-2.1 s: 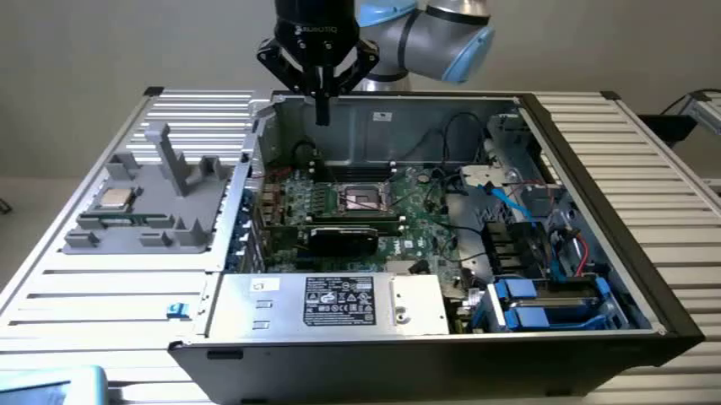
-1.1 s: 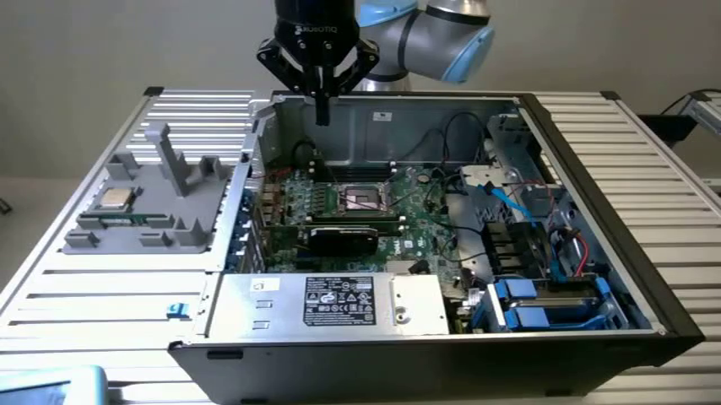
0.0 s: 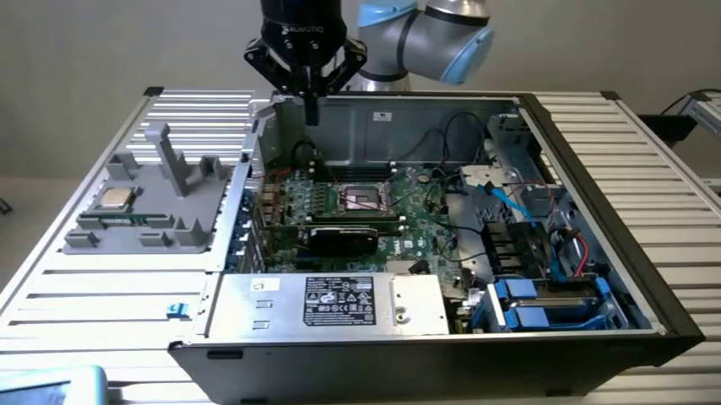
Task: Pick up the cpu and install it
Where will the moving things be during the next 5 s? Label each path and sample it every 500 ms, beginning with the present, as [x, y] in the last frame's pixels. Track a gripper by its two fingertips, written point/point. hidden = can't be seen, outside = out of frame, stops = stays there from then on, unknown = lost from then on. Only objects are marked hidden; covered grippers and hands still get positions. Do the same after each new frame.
gripper: [314, 122]/[313, 122] [302, 122]/[301, 122] [288, 122]/[287, 122] [272, 122]/[271, 122] [254, 122]/[253, 122] [235, 123]/[234, 123] [217, 124]/[216, 124] [198, 125]/[197, 125] [181, 127]/[179, 127] [163, 128]/[162, 128] [146, 129]/[145, 129]

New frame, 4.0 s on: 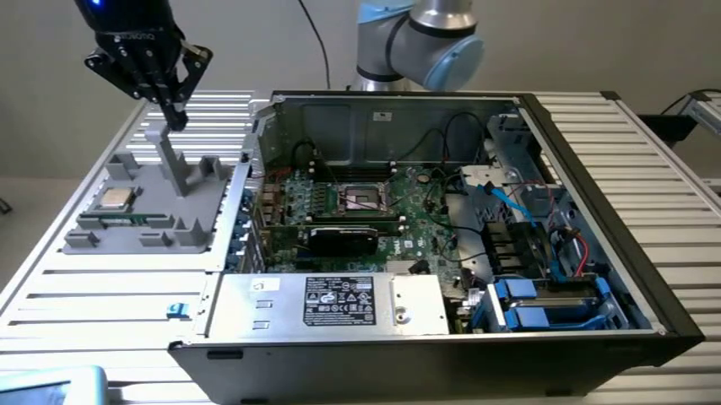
gripper: [181, 127]/[179, 127] [163, 128]/[162, 128] [146, 129]/[145, 129] [129, 130]/[128, 130] [112, 132]/[111, 132] [95, 132]/[94, 132] [82, 132]/[81, 132] [83, 130]/[82, 129] [89, 125]/[88, 125] [86, 123]/[84, 123] [81, 120]/[80, 120]

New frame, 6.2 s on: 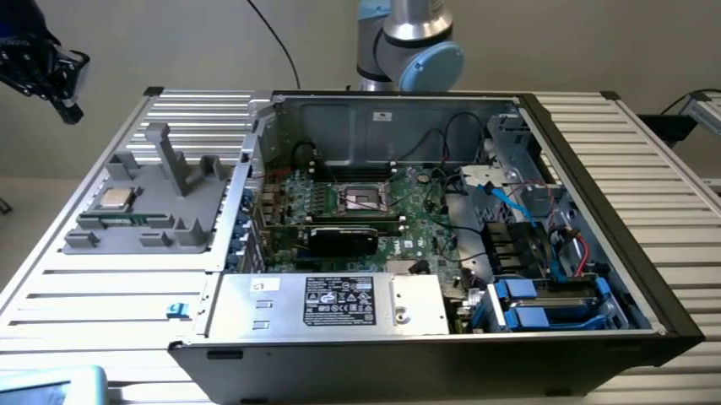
gripper: [75, 120]/[74, 120] [75, 120]/[74, 120] [76, 120]/[73, 120] [83, 120]/[66, 119] [90, 119]/[57, 118] [92, 118]/[52, 117] [90, 121]/[51, 120] [91, 126]/[52, 125] [94, 130]/[54, 129] [95, 135]/[56, 133] [98, 140]/[60, 139]

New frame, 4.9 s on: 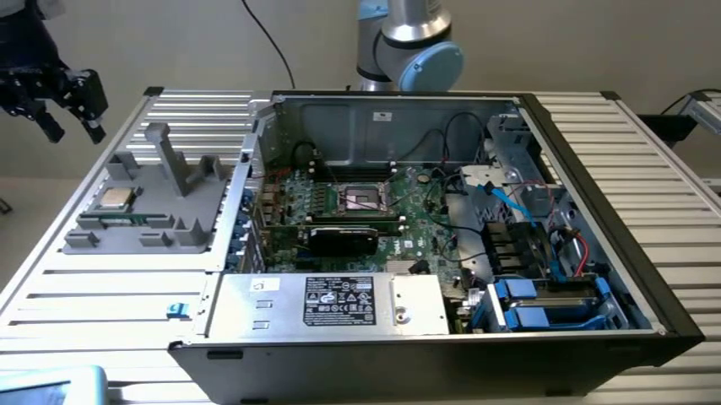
gripper: [98, 139]/[59, 138] [100, 145]/[61, 144] [102, 150]/[64, 149] [105, 155]/[67, 154] [108, 159]/[71, 159] [111, 164]/[74, 163] [113, 169]/[77, 168] [116, 173]/[79, 173] [120, 177]/[80, 176] [123, 181]/[82, 181] [124, 183]/[84, 183]

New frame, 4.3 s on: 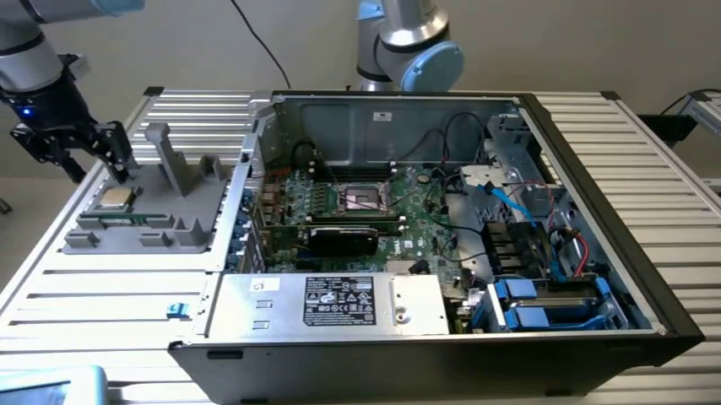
gripper: [122, 179]/[81, 179] [124, 183]/[84, 183] [124, 183]/[84, 183] [126, 186]/[86, 186] [128, 190]/[89, 190] [131, 193]/[92, 193] stops

